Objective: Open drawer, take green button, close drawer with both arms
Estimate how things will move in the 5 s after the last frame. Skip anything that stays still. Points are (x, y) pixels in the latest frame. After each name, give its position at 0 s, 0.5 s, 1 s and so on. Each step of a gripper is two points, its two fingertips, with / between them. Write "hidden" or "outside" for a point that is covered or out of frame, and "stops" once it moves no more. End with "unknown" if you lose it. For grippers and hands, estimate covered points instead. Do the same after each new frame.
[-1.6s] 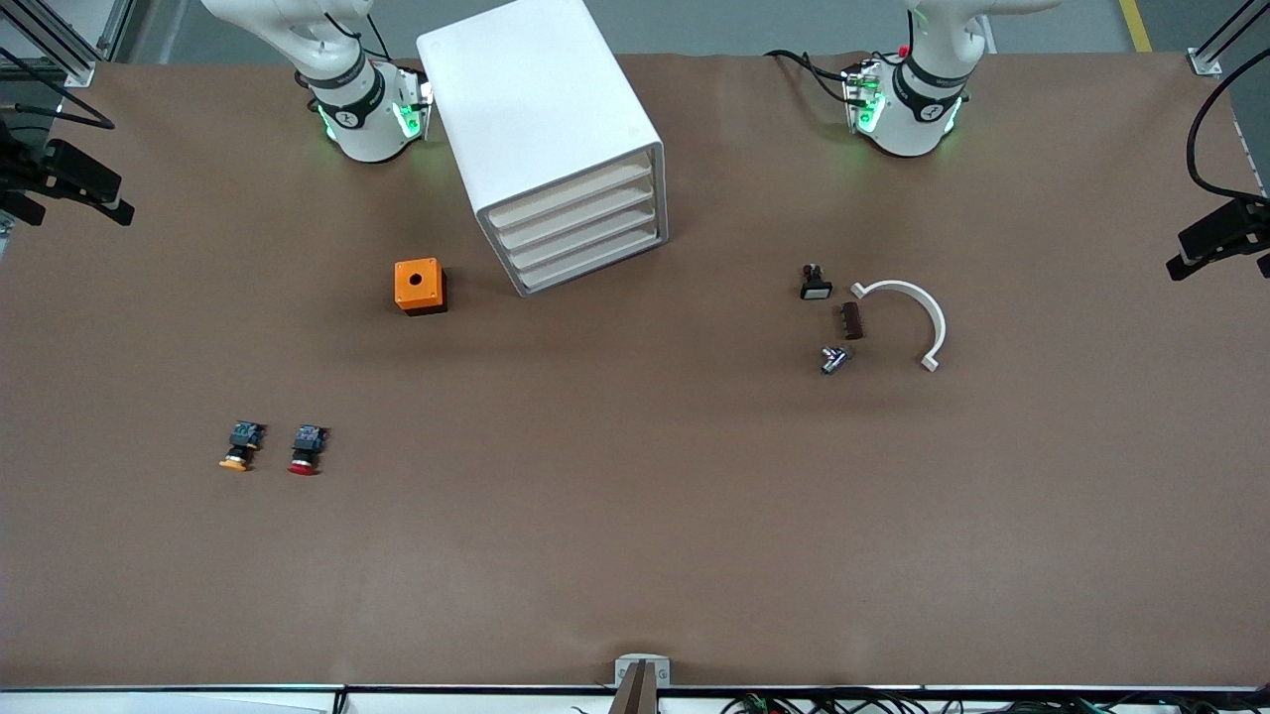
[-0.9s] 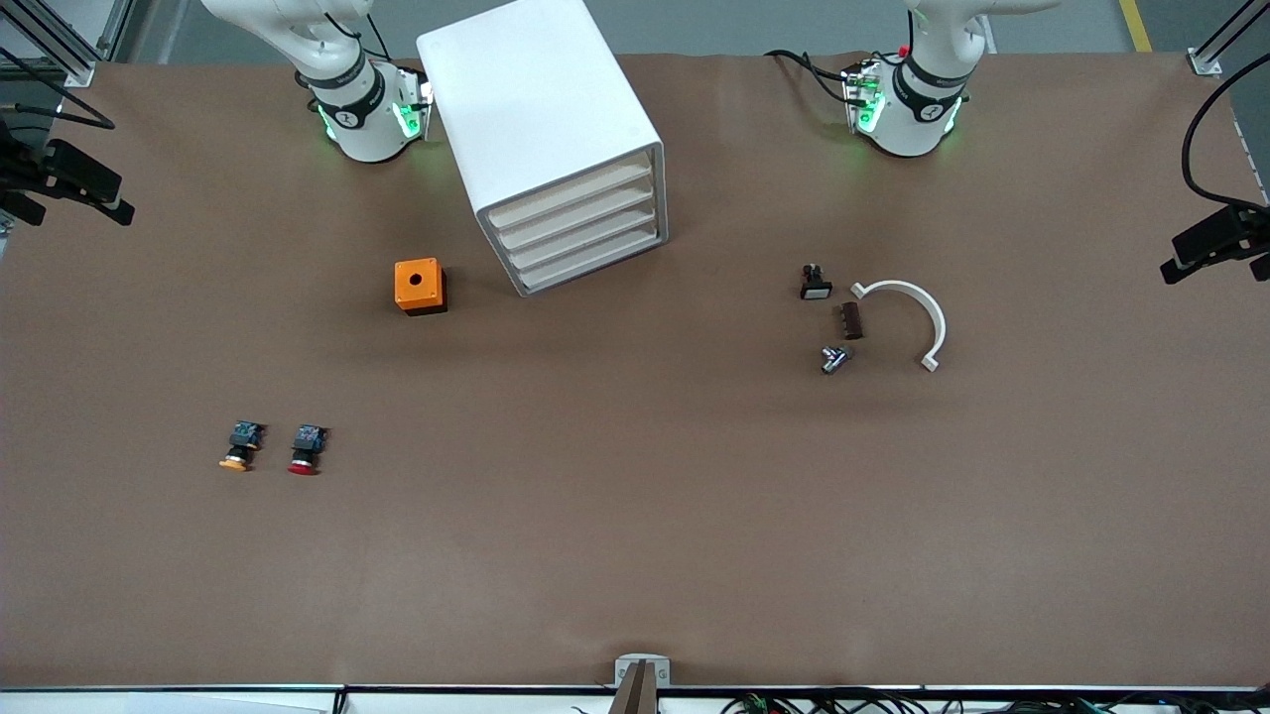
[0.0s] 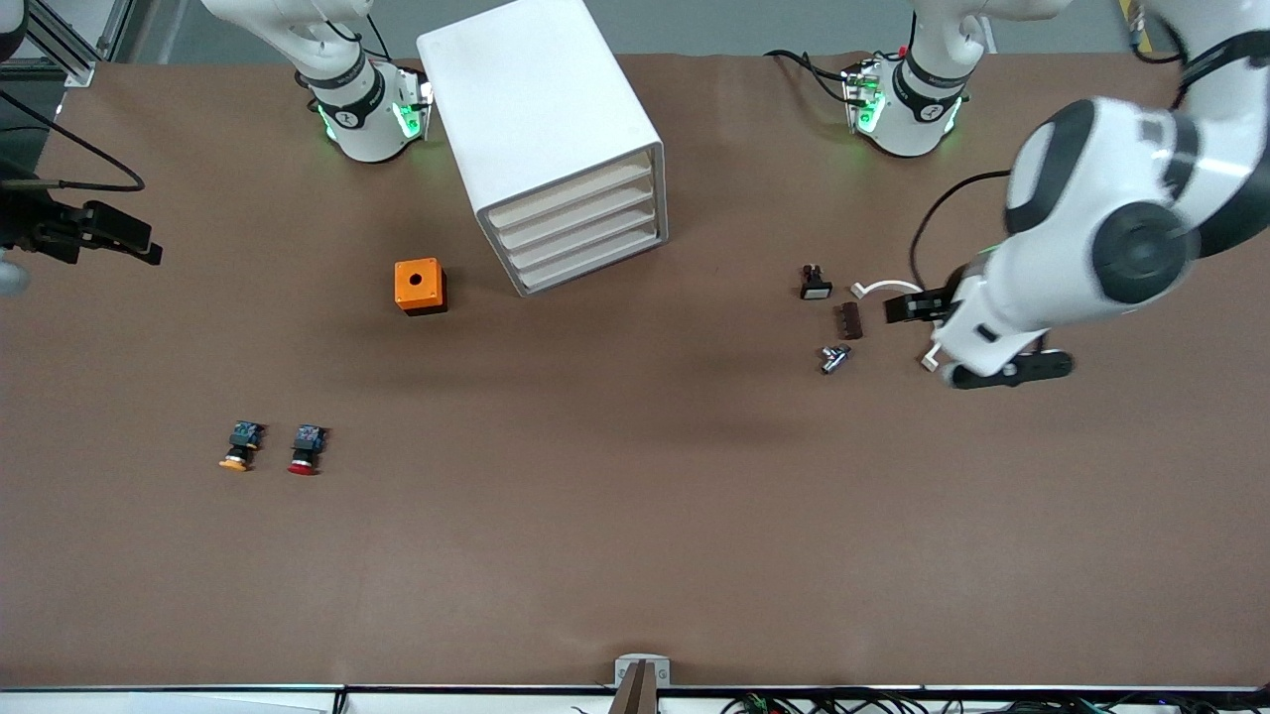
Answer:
robot's left gripper: (898, 314)/(967, 304) (820, 325)/(883, 311) (778, 339)/(834, 316) (700, 322)/(749, 291) (662, 326)/(693, 279) (643, 321)/(653, 271) (643, 295)/(646, 252) (647, 268)/(648, 238) (641, 243)/(642, 225) (640, 231)/(640, 213) (634, 218)/(635, 202)
robot's right gripper: (81, 256)/(158, 257) (108, 290)/(179, 292) (114, 291)/(184, 300) (182, 283)/(248, 305) (264, 274)/(324, 306) (343, 263)/(398, 302) (394, 255)/(445, 297) (436, 253)/(484, 296) (468, 253)/(513, 298) (495, 252)/(537, 299) (512, 249)/(553, 297)

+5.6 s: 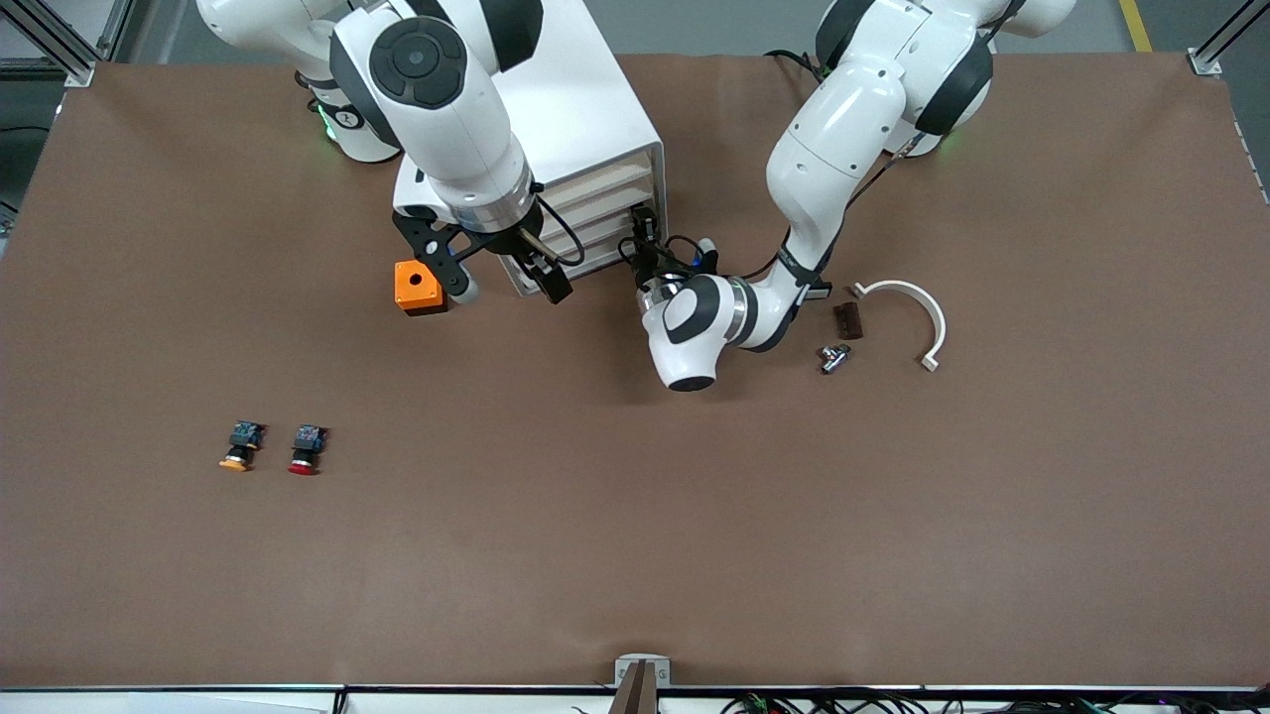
white drawer: (566, 206) (566, 206) (574, 224) (584, 248) (593, 272) stops
green button: hidden hidden (611, 224) (621, 247) (631, 270) stops
robot's left gripper: (634, 207)/(634, 200) (634, 207)/(634, 204) (647, 235)/(647, 232) (652, 262)/(652, 258) (663, 288)/(663, 284) (665, 308)/(665, 288) (659, 344)/(672, 302) (656, 352)/(687, 307) (671, 379)/(715, 349) (695, 429)/(741, 404) (697, 433)/(742, 408)
robot's right gripper: (516, 247)/(557, 294) (519, 247)/(560, 295) (521, 247)/(561, 295) (534, 243)/(573, 291) (562, 243)/(600, 291) (597, 247)/(636, 290) (613, 249)/(651, 289) (618, 247)/(654, 286) stops

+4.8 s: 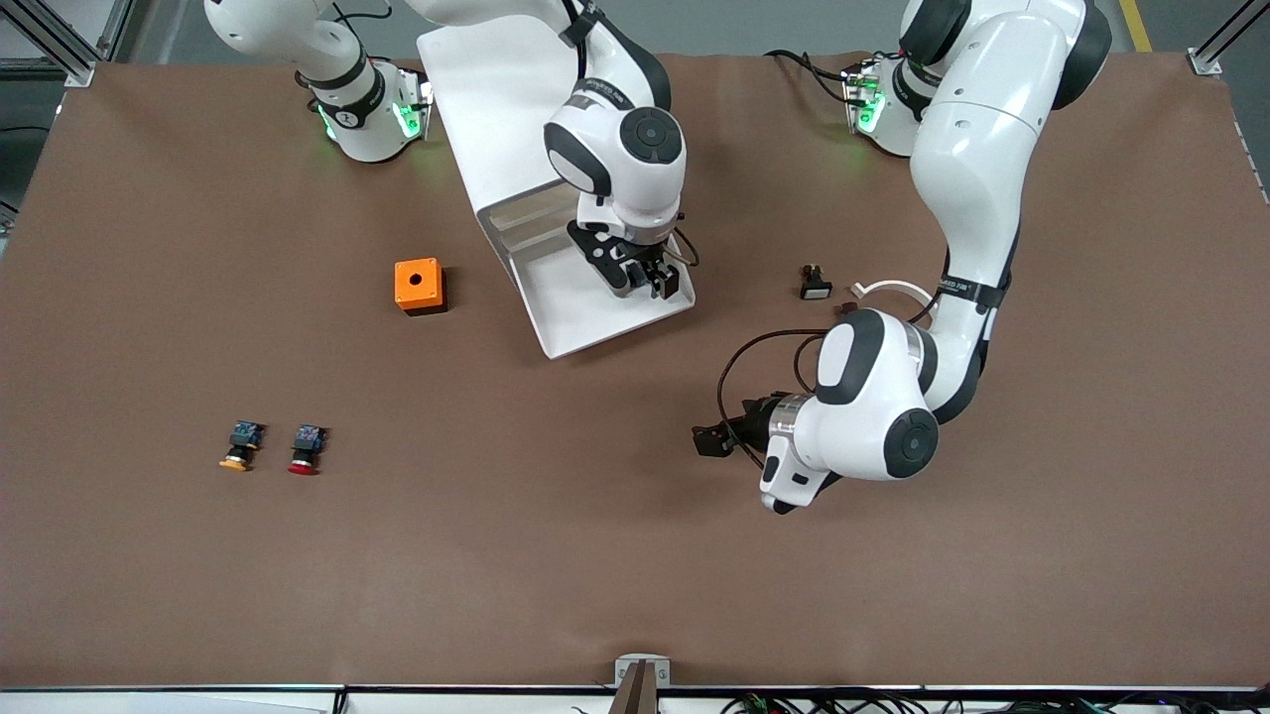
green button: (633, 278) (633, 278) (633, 278) (633, 279) (636, 284) (636, 293) (609, 319) (556, 358) (479, 403) (403, 431) (366, 446)
robot's left gripper: (696, 433)/(742, 408) (696, 433)/(742, 407) (691, 439)/(736, 413) (690, 439)/(736, 414) (691, 439)/(737, 415) (692, 441)/(738, 417) (689, 439)/(737, 419) (676, 430)/(724, 406) (660, 419)/(704, 388) (634, 395)/(680, 367) (615, 375)/(661, 350)
robot's right gripper: (623, 254)/(655, 292) (622, 257)/(654, 295) (623, 258)/(653, 295) (626, 263)/(651, 294) (632, 272)/(646, 289) (635, 279)/(649, 296) (626, 301)/(640, 320) (562, 339)/(580, 357) (476, 386)/(498, 400) (390, 417)/(415, 426) (340, 436)/(364, 442)

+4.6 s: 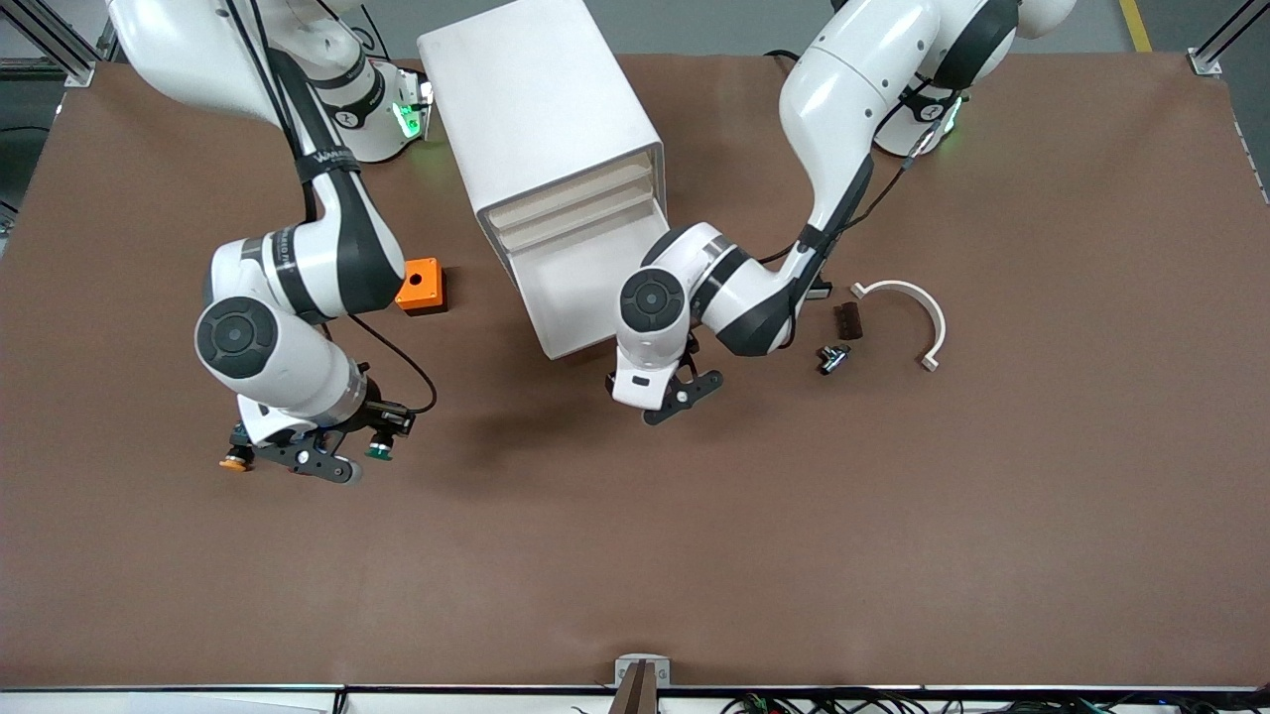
white drawer: (595, 278) (590, 265) (586, 253) (580, 239) (570, 216) (567, 209) stops
green button: (383, 438) (360, 448) (337, 458) (320, 466) (337, 463) (357, 457) (379, 450) stops
robot's left gripper: (629, 389)/(675, 362) (610, 369)/(657, 345) (598, 348)/(644, 327) (573, 315)/(620, 296) (561, 294)/(608, 276) (546, 272)/(592, 253) (545, 271)/(590, 251) (559, 307)/(604, 282) (603, 362)/(647, 332) (653, 370)/(703, 341) (803, 304)/(872, 292)
robot's right gripper: (377, 421)/(402, 430) (327, 440)/(351, 446) (307, 451)/(331, 456) (310, 456)/(333, 460) (327, 455)/(349, 459) (358, 447)/(379, 451) (369, 440)/(390, 444) stops

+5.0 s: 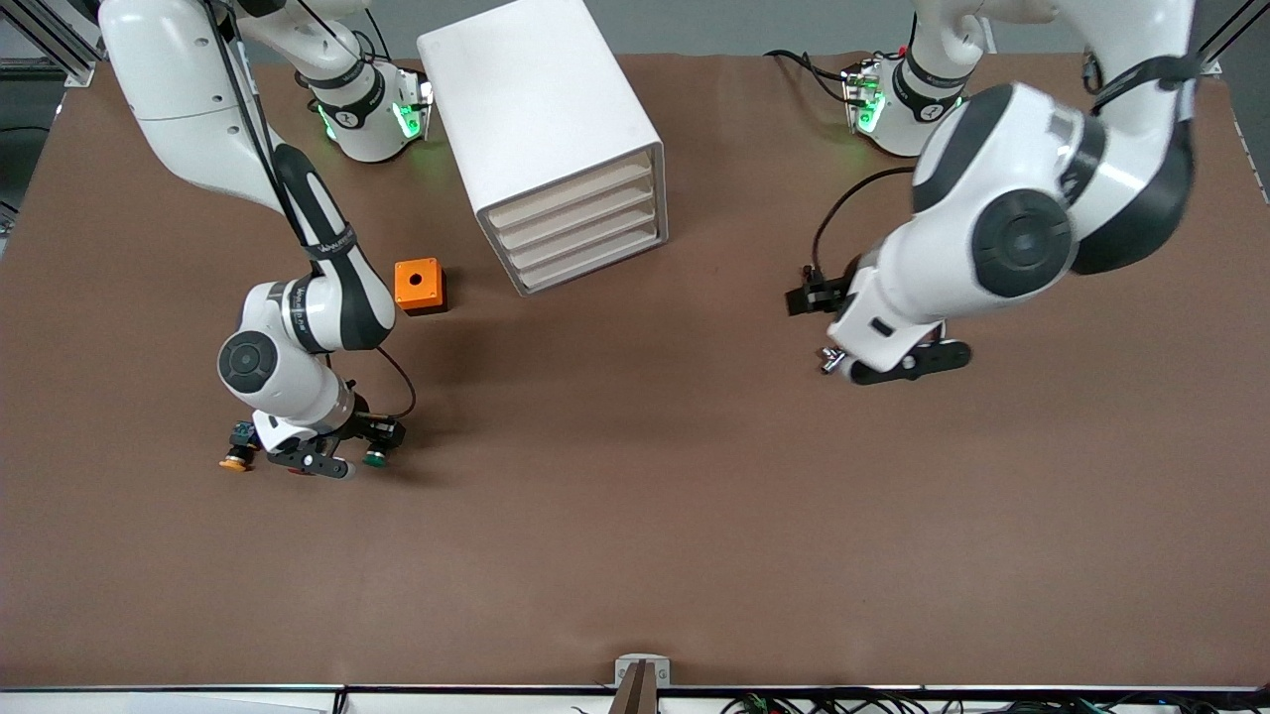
robot's left gripper: (800, 305)/(868, 293) (914, 258)/(986, 258) (1070, 226)/(1142, 228) (1174, 244)/(1259, 240) (1217, 295)/outside (1202, 300)/outside (1185, 302)/outside (1156, 307)/(1244, 304) (1149, 308)/(1237, 306) (1172, 307)/(1260, 302) (1184, 303)/outside
robot's right gripper: (363, 434)/(394, 440) (354, 431)/(402, 441) (351, 410)/(401, 420) (313, 377)/(369, 388) (244, 361)/(306, 369) (169, 328)/(236, 333) (125, 306)/(195, 309) (110, 307)/(182, 310) (74, 301)/(151, 303) (38, 251)/(120, 255) (38, 238)/(120, 242)

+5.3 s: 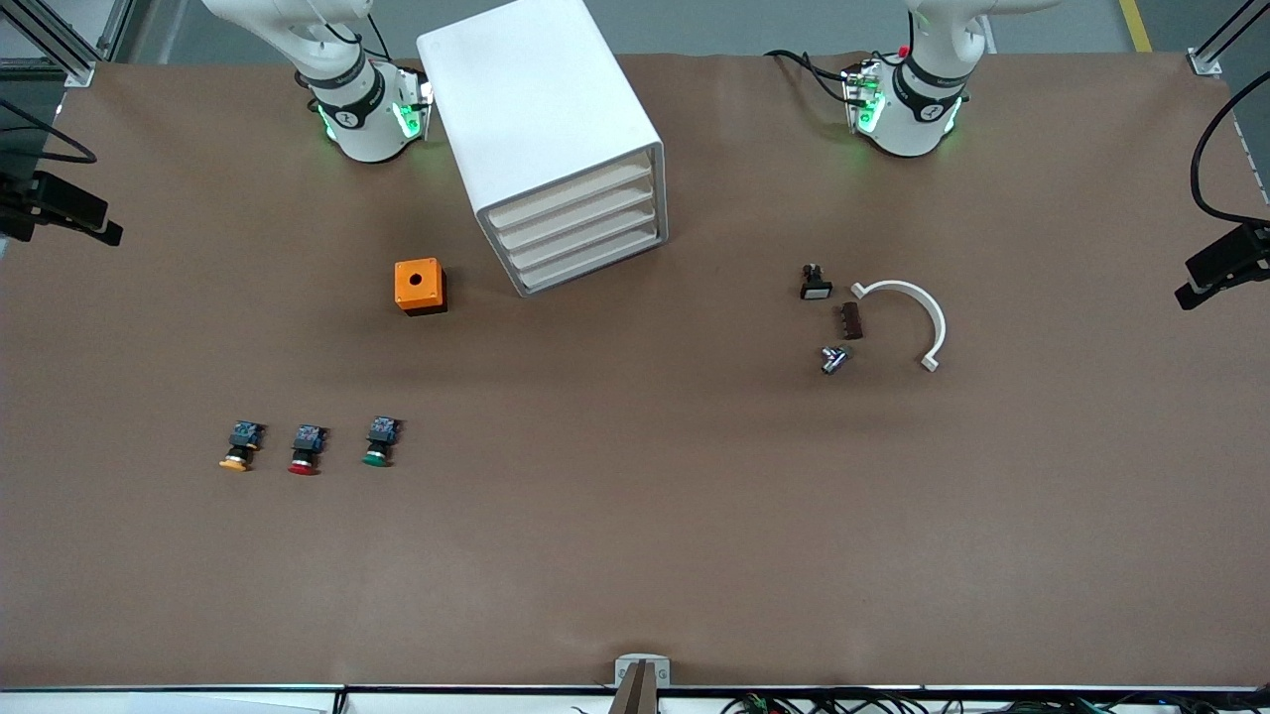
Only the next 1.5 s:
robot's right gripper: (37, 234)/(119, 238) (49, 233)/(130, 236) (63, 212)/(142, 215) (66, 213)/(144, 217)

